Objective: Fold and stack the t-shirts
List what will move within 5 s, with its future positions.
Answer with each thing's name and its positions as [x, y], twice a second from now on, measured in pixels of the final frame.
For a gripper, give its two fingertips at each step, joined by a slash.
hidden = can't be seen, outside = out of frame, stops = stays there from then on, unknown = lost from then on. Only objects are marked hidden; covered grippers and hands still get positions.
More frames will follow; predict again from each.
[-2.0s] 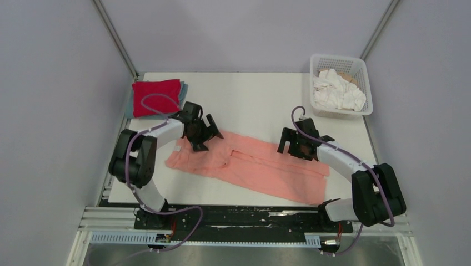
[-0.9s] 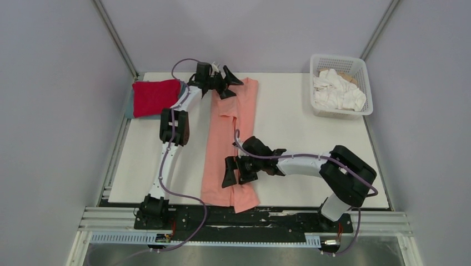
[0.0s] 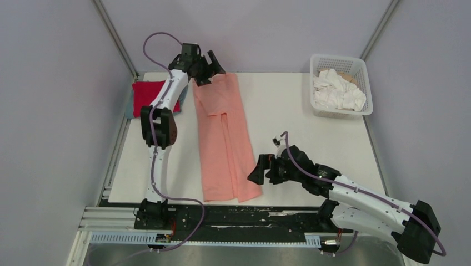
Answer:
salmon pink t-shirt: [225, 140] [225, 140] [225, 140] [225, 140] [226, 147] [225, 140] [223, 130] [222, 123] stops
robot's left gripper: [212, 82]/[226, 72] [204, 158]/[223, 153] [201, 196]/[214, 191] [210, 196]/[211, 196] [216, 207]/[216, 207] [219, 182]/[219, 182] [207, 151]/[207, 151] [203, 140]/[203, 140] [201, 140]/[206, 136] [188, 121]/[201, 109] [191, 166]/[205, 155]
robot's right gripper: [248, 178]/[265, 176] [253, 181]/[267, 180] [257, 190]/[268, 190] [257, 193]/[260, 193] [259, 198]/[260, 198] [251, 174]/[252, 174] [247, 141]/[248, 141] [245, 127]/[246, 127] [243, 125]/[245, 125] [241, 109]/[258, 113] [251, 147]/[267, 151]

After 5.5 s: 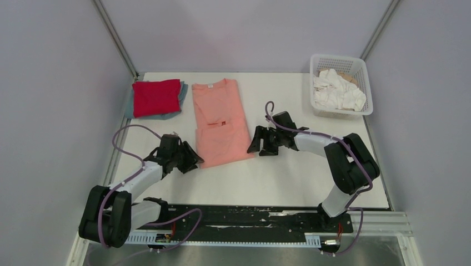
salmon pink t-shirt: [222, 123] [222, 123] [222, 124] [227, 132] [235, 139] [241, 145] [242, 142] [243, 140] [239, 137] stops
robot's left gripper: [196, 166]/[203, 160] [202, 165]/[204, 163] [204, 166]/[204, 166] [211, 182]/[211, 182] [211, 177]/[211, 177] [212, 145]/[212, 145] [213, 128]/[213, 128] [215, 119]/[215, 119] [209, 118]/[217, 108] [214, 112]/[225, 101] [215, 119]/[227, 108]
robot's right gripper: [248, 151]/[259, 154] [249, 154]/[256, 156] [250, 156]/[251, 157] [255, 181]/[255, 181] [259, 177]/[260, 177] [265, 140]/[266, 140] [266, 127]/[267, 127] [264, 119]/[265, 120] [256, 111]/[268, 117] [245, 110]/[260, 115] [242, 113]/[255, 119]

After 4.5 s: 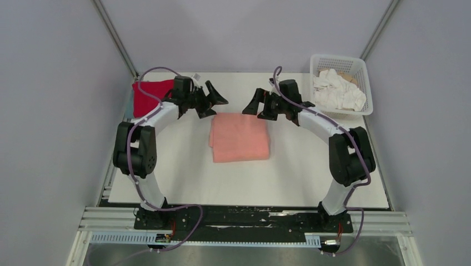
salmon pink t-shirt: [239, 137] [239, 136] [238, 136] [235, 133] [222, 123] [208, 113] [190, 101] [173, 89] [172, 81] [166, 85] [161, 93]
robot's left gripper: [215, 112]/[227, 102] [215, 119]/[227, 108] [199, 116]/[214, 107] [206, 141]/[220, 132] [228, 134]/[228, 134] [202, 107]/[202, 107] [174, 88]/[174, 88] [164, 69]/[164, 69] [160, 62]/[160, 62] [147, 69]/[147, 69] [135, 86]/[146, 86]
robot's right gripper: [245, 111]/[259, 115] [242, 113]/[255, 119] [259, 108]/[277, 112] [279, 136]/[298, 140] [285, 144]/[305, 148] [286, 145]/[306, 148] stops

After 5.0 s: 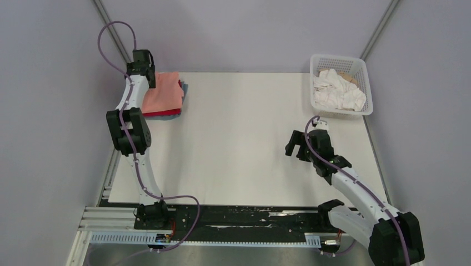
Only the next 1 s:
robot's left gripper: [133, 86]/[148, 86] [131, 77]/[150, 69] [183, 133]/[203, 128]

